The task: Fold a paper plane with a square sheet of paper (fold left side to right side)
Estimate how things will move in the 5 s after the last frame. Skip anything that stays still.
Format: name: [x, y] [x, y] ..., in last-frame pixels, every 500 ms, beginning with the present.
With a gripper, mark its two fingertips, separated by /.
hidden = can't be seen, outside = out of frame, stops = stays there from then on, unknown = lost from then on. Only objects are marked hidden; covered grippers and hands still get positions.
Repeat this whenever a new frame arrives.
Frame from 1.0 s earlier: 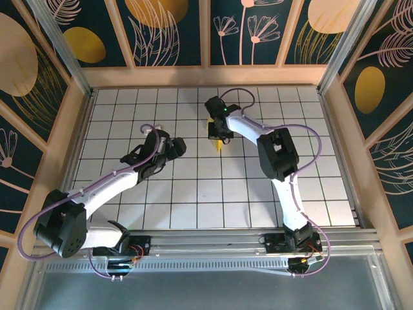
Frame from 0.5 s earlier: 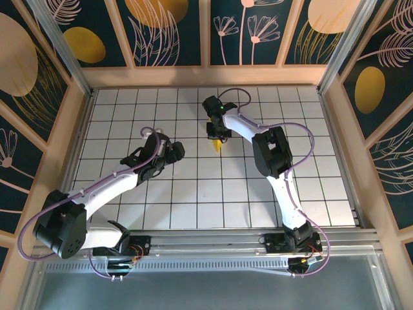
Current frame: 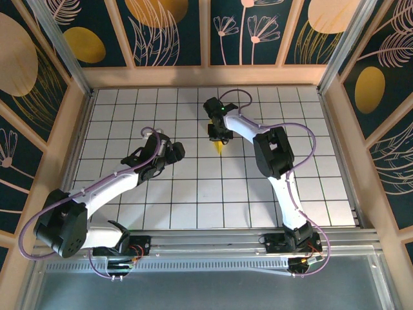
robot's right gripper: [217, 140]/[220, 140] [217, 140]/[222, 140] [218, 139]/[225, 140] [218, 139]/[225, 140] [218, 140]/[226, 140] [216, 139]/[224, 139] [214, 141]/[221, 142] [216, 145]/[224, 145] stops

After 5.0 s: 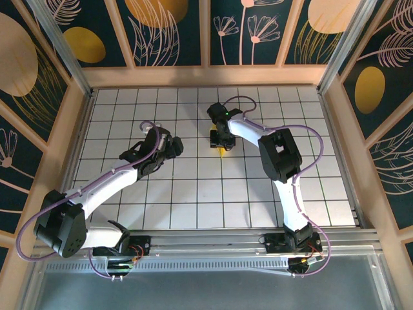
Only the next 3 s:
robot's left gripper: [159, 149]/[176, 143] [158, 143]/[177, 137] [111, 135]/[130, 121] [91, 154]/[113, 142] [98, 151]/[121, 142] [107, 145]/[130, 139] [107, 145]/[130, 139]
robot's right gripper: [215, 147]/[223, 147] [216, 138]/[228, 139] [253, 131]/[270, 135] [283, 148]/[304, 155] [280, 140]/[301, 144] stops

